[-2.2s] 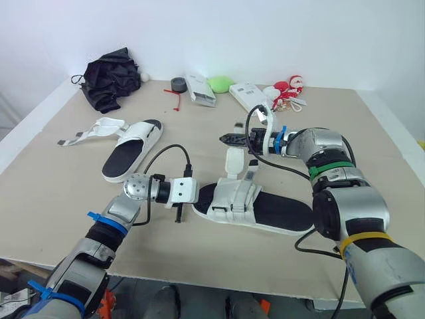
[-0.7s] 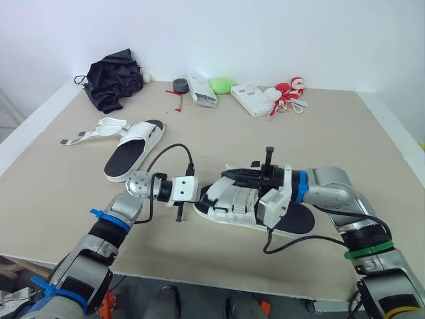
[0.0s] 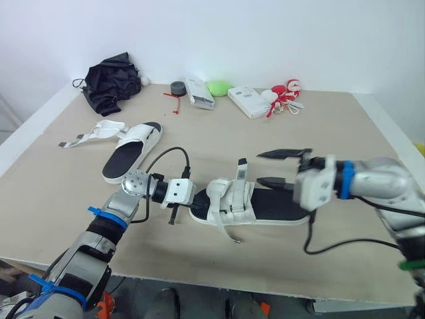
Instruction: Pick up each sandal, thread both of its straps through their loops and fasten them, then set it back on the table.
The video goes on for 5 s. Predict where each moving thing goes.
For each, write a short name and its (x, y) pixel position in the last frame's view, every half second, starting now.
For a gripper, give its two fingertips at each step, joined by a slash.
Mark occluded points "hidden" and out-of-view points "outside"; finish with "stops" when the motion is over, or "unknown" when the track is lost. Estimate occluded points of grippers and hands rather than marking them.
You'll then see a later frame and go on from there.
white and black sandal: (248, 203) (248, 205) (249, 206) (250, 207) (251, 207) (252, 207) stops
left gripper: (205, 209)/(205, 206) (204, 210)/(204, 207) (205, 211)/(205, 208) (206, 211)/(206, 209) (208, 211)/(208, 208) (209, 211)/(209, 208) (210, 211)/(210, 208) stops
right gripper: (256, 156)/(256, 180) (249, 257)/(252, 232) (236, 253)/(241, 232) (224, 249)/(230, 232) (220, 242)/(225, 233) (220, 213)/(222, 213) (221, 189)/(223, 191) (221, 201)/(223, 202) (218, 200)/(220, 202) (219, 198)/(221, 200) (223, 197)/(225, 198)

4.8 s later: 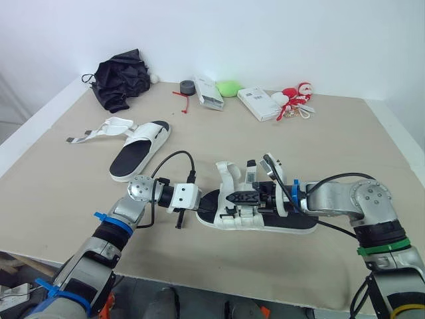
right gripper: (226, 197)/(228, 199) (220, 196)/(222, 197) (220, 198)/(222, 199) (224, 201)/(226, 203) (223, 204)/(225, 205) (220, 205)/(222, 206) (223, 200)/(225, 201) (227, 205)/(229, 206) (226, 206)/(228, 207) stops

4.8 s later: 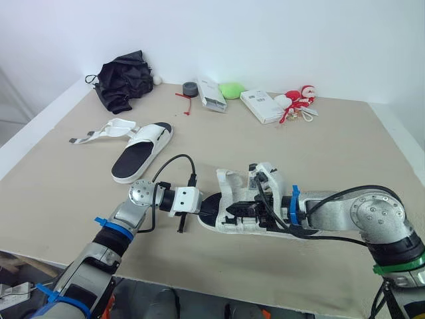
right gripper: (225, 209)/(227, 209) (226, 208)/(228, 207) (224, 207)/(226, 207) (222, 201)/(224, 202) (224, 202)/(226, 203) (226, 203)/(228, 205) (225, 204)/(227, 205) (224, 205)/(226, 207) (224, 210)/(226, 211) stops

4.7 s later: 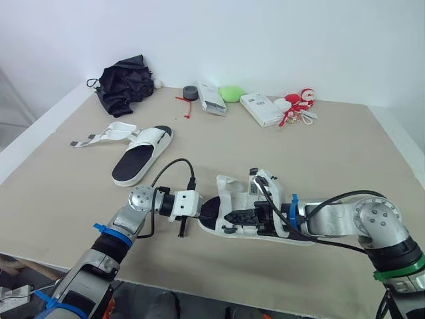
right gripper: (224, 217)/(226, 218) (223, 211)/(225, 212) (222, 205)/(224, 206) (222, 199)/(224, 200) (224, 201)/(226, 201) (227, 204)/(229, 204) (228, 211)/(231, 208) (226, 222)/(231, 212) (226, 246)/(236, 223) (239, 274)/(248, 248) (227, 260)/(239, 236)

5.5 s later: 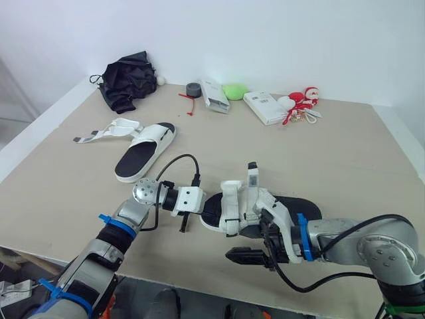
white and black sandal: (259, 212) (259, 211) (259, 211) (260, 209) (260, 209) (260, 210) (262, 209) (258, 204) (260, 202) (269, 195) (318, 164)
white and black sandal: (143, 150) (143, 150) (143, 150) (144, 147) (144, 147) (145, 147) (144, 145) (134, 142) (136, 139) stops
left gripper: (216, 216)/(216, 213) (216, 216)/(216, 213) (216, 216)/(216, 213) (216, 215)/(216, 213) (217, 215)/(217, 212) (218, 215)/(218, 212) (219, 209)/(219, 206) (207, 191)/(206, 189) (187, 199)/(186, 197) (191, 192)/(190, 190) (202, 174)/(199, 172)
right gripper: (225, 255)/(237, 233) (225, 252)/(233, 239) (225, 248)/(228, 245) (209, 203)/(211, 203) (219, 187)/(221, 187) (228, 174)/(231, 168) (258, 154)/(261, 152) (281, 211)/(289, 193) (257, 223)/(266, 202) (259, 206)/(270, 194) (297, 157)/(309, 150)

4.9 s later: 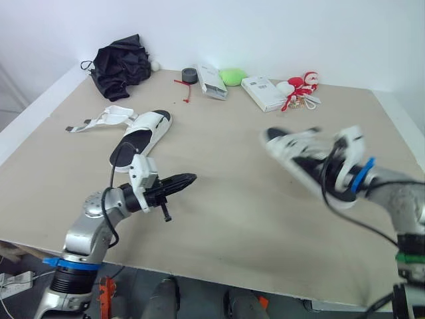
white and black sandal: (311, 165) (345, 160) (337, 157) (334, 156) (338, 157) stops
white and black sandal: (139, 138) (135, 139) (131, 141) (129, 141) (132, 139) (133, 138) (138, 137) (162, 153) (193, 182) (198, 192) (203, 187)
left gripper: (197, 177)/(195, 175) (219, 161)/(216, 159) (206, 163)/(200, 157) (188, 159)/(177, 152) (161, 147)/(142, 143) (159, 136)/(138, 133) (167, 131)/(150, 127) (178, 154)/(167, 147) (200, 197)/(191, 185) (205, 210)/(196, 196) (211, 205)/(201, 190)
right gripper: (292, 159)/(302, 153) (319, 148)/(334, 138) (289, 172)/(304, 159) (257, 183)/(272, 168) (222, 175)/(239, 159) (209, 168)/(228, 152) (211, 164)/(231, 149) (222, 166)/(242, 150) (243, 177)/(256, 166) (246, 192)/(248, 189) (236, 195)/(238, 193)

